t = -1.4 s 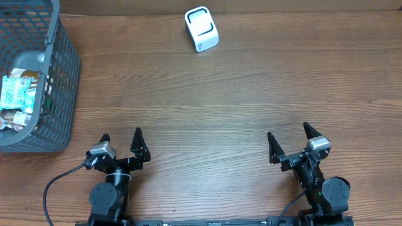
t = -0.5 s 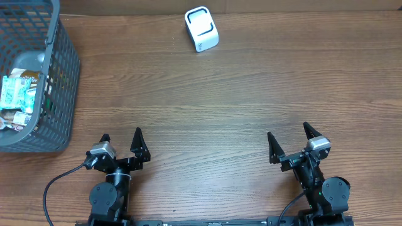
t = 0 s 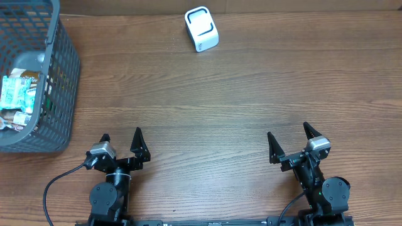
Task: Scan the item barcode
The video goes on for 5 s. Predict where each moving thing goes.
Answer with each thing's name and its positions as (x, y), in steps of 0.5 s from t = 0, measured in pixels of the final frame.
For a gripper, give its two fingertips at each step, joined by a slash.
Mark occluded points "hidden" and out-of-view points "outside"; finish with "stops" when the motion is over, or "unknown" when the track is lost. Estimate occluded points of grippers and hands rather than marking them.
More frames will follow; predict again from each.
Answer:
robot's left gripper: (109, 134)/(138, 128) (109, 134)/(138, 128) (109, 134)/(138, 128) (109, 134)/(138, 128) (109, 134)/(138, 128) (109, 134)/(138, 128) (109, 134)/(138, 128) (109, 134)/(138, 128) (106, 132)/(136, 126) (93, 131)/(127, 126) (90, 128)/(129, 125)

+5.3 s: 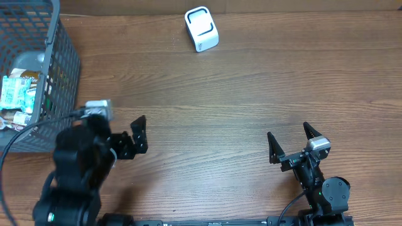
robot's left gripper: (107, 120)/(144, 118) (117, 119)/(151, 117) (114, 111)/(146, 108) (97, 107)/(136, 101) (88, 103)/(127, 92) (15, 68)/(49, 45) outside/(5, 55) outside/(2, 71) outside stops

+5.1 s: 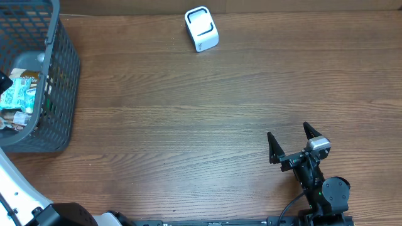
robot's left gripper: outside outside outside/(5, 77) outside/(8, 79) outside/(8, 79) outside/(9, 80) outside/(9, 80) outside/(11, 81) outside/(15, 85) stops

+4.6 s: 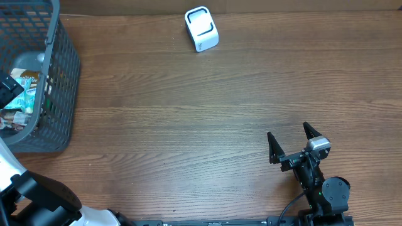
robot's left gripper: outside/(15, 86) outside/(15, 86) outside/(13, 84) outside/(13, 84) outside/(14, 85) outside/(14, 85) outside/(13, 84) outside/(14, 78) (21, 112)/(45, 92) (22, 109)/(47, 91) (18, 100)/(43, 84)

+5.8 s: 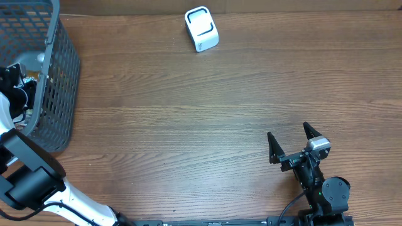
jar with green lid: hidden hidden (20, 82) (98, 48) (154, 64) (217, 89) (244, 100) (254, 103) (252, 106) stops
small teal tissue pack: hidden hidden hidden (80, 50) (140, 62) hidden hidden hidden hidden (244, 133) (244, 148)
robot's left gripper: (31, 104)/(57, 92) (37, 105)/(53, 97) outside (23, 24)/(46, 12) (150, 48)/(174, 48) (209, 74)/(230, 73) (240, 89)/(259, 90) (247, 91)/(266, 92) (245, 96)/(264, 96) (238, 96)/(268, 98) (229, 76)/(261, 77)

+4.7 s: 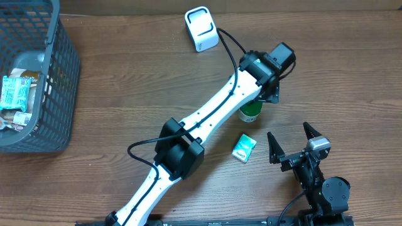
robot's left gripper: (236, 92)/(266, 94) (222, 65)/(256, 65) (156, 40)/(194, 34) (115, 46)/(153, 38) (103, 39)/(137, 30) (79, 26)/(116, 15) (30, 40)/(71, 23) outside/(30, 22) (1, 56)/(31, 38) (36, 72)/(59, 58) (46, 67)/(53, 63)

